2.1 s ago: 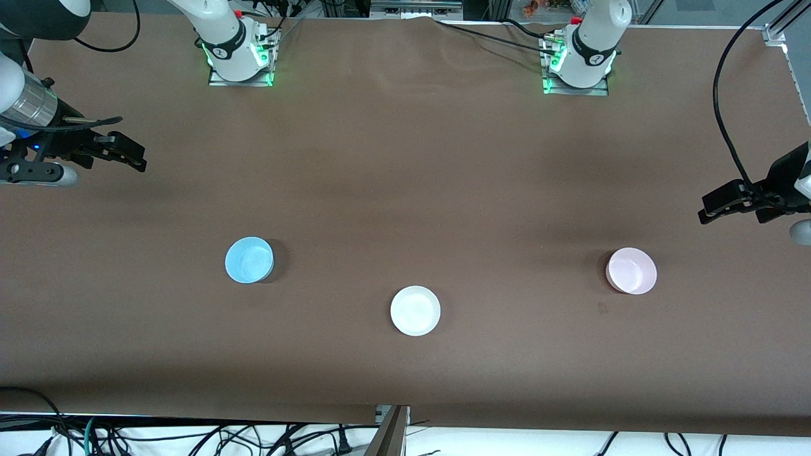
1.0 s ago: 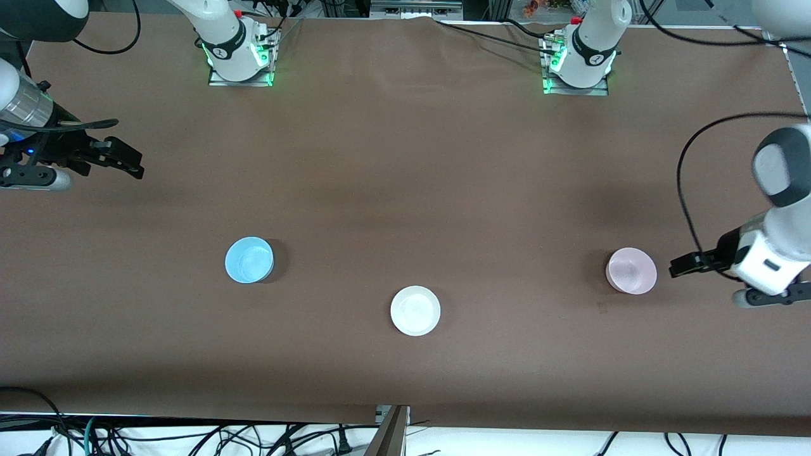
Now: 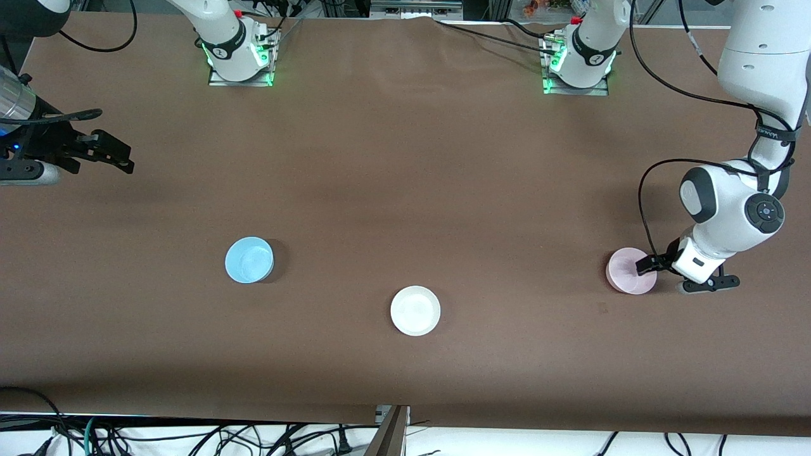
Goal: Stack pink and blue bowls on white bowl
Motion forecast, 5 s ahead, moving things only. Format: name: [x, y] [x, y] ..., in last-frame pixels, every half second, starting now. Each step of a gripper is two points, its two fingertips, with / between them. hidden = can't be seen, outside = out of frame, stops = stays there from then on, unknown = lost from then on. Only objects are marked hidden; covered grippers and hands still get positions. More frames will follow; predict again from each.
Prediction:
pink bowl: [631, 271] [627, 274] [621, 276] [565, 276] [476, 263] [444, 297] [423, 310] [416, 306] stops
robot's left gripper: [640, 273]/[672, 269] [646, 273]/[658, 271] [640, 276]/[641, 276] [586, 274]/[587, 274] [488, 250]/[488, 249] [451, 285]/[452, 285] [434, 297]/[434, 296] [422, 286]/[423, 285] stops
robot's right gripper: [80, 169]/[129, 169] [78, 169]/[128, 169] [78, 169]/[127, 169] [77, 169]/[126, 169] [76, 169]/[126, 169] [76, 170]/[126, 170] [76, 171]/[126, 171] [79, 179]/[128, 179] [118, 218]/[162, 218] [179, 260]/[215, 260] [199, 257]/[228, 257]

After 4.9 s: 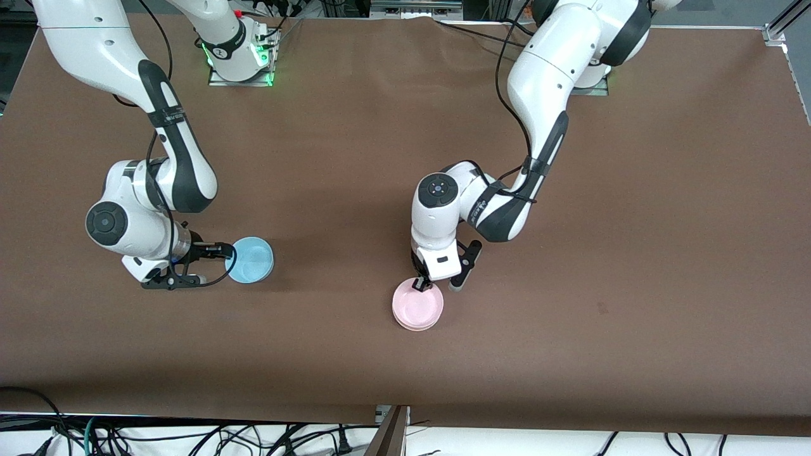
blue bowl: [250, 260] [250, 260] [251, 260] [286, 280] [323, 299] [379, 306] [418, 310] stops
robot's left gripper: [426, 286]/[427, 285] [421, 291]/[427, 281] [421, 298]/[428, 285] [444, 276]/[453, 260] [554, 198]/[571, 181] [659, 186]/[685, 175] [655, 185]/[683, 177] [653, 178]/[683, 170] [651, 178]/[682, 170] [648, 182]/[685, 172] [644, 186]/[689, 174]
robot's right gripper: [196, 256]/[226, 256] [214, 260]/[234, 259] [224, 260]/[229, 260] [228, 267]/[229, 267] [305, 288]/[305, 288] [393, 292]/[393, 292] [401, 297]/[402, 298] [393, 291]/[394, 291] [394, 290]/[395, 290] [386, 283]/[403, 296] [293, 279]/[328, 295]

